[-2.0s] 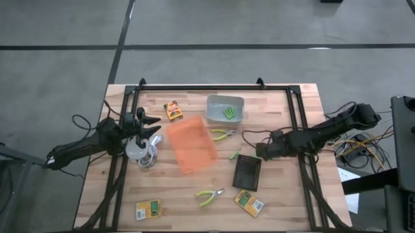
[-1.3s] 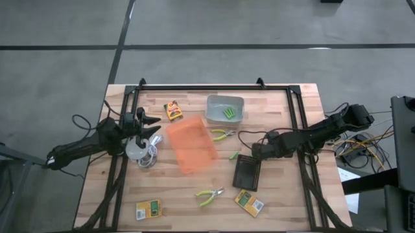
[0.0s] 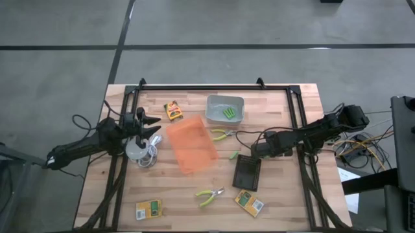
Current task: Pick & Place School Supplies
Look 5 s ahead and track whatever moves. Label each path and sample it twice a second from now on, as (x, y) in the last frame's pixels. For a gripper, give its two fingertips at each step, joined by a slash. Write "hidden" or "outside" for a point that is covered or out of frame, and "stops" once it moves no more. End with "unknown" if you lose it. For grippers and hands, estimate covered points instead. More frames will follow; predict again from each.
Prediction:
robot's right gripper: (264, 153)/(271, 153) (266, 154)/(269, 154) (267, 152)/(270, 152) (264, 127)/(268, 127) (241, 101)/(244, 100) (222, 99)/(225, 98) (217, 104)/(220, 102) (217, 101)/(220, 99) (229, 103)/(231, 100) (239, 116)/(241, 111) (246, 124)/(250, 122)

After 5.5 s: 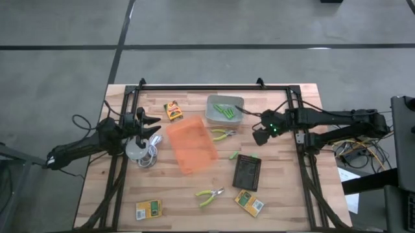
robot's right gripper: (257, 136)/(262, 133) (259, 146)/(264, 143) (255, 152)/(260, 147) (254, 155)/(256, 149) (254, 160)/(255, 153) (258, 160)/(259, 153) (253, 158)/(254, 150) (252, 159)/(253, 152) (260, 157)/(262, 150) (262, 151)/(264, 144) (264, 156)/(269, 149)

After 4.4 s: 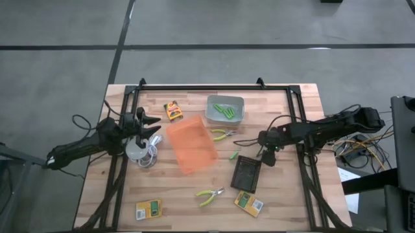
robot's right gripper: (262, 154)/(265, 147) (263, 154)/(268, 147) (265, 158)/(271, 151) (264, 158)/(269, 153) (264, 158)/(269, 153) (264, 158)/(269, 154) (265, 157)/(270, 153) stops

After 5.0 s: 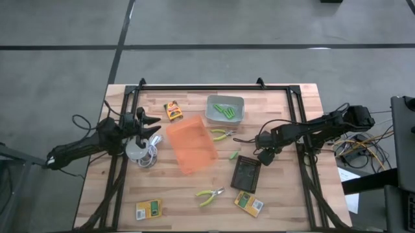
robot's right gripper: (269, 155)/(272, 151) (269, 154)/(271, 151) (269, 153)/(271, 151) (267, 147)/(269, 145) (256, 126)/(258, 124) (239, 105)/(240, 103) (224, 106)/(226, 104) (220, 110)/(222, 108) (219, 101)/(221, 98) (233, 111)/(233, 106) (239, 135)/(237, 130)

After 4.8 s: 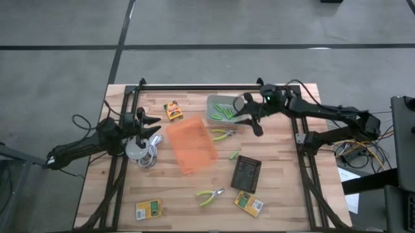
green battery: (233, 155) (233, 155) (233, 155) (233, 155) (233, 155) (233, 155) (233, 155) (233, 155) (233, 155) (231, 152) (227, 138)
robot's right gripper: (234, 123)/(233, 118) (240, 138)/(237, 133) (238, 145)/(235, 141) (237, 151)/(234, 148) (236, 154)/(233, 150) (237, 156)/(233, 152) (236, 155)/(234, 153) (236, 155)/(234, 153) (236, 154)/(235, 154) (234, 153)/(233, 152) (229, 140)/(228, 139)

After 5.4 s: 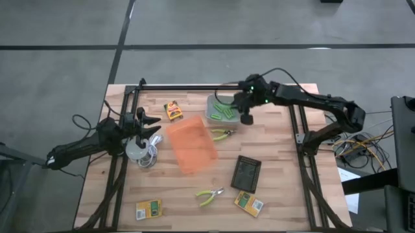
green battery: (227, 107) (224, 101) (222, 109) (222, 115) (223, 115) (223, 115) (223, 115) (223, 115) (223, 115) (222, 115) (220, 114)
robot's right gripper: (230, 108)/(230, 106) (228, 104)/(228, 103) (225, 112)/(226, 111) (225, 111)/(226, 108) (229, 106)/(228, 102) (237, 120)/(236, 114) (238, 128)/(237, 122) (241, 138)/(239, 132) (238, 131)/(238, 124) (231, 137)/(230, 129) (230, 138)/(229, 130)

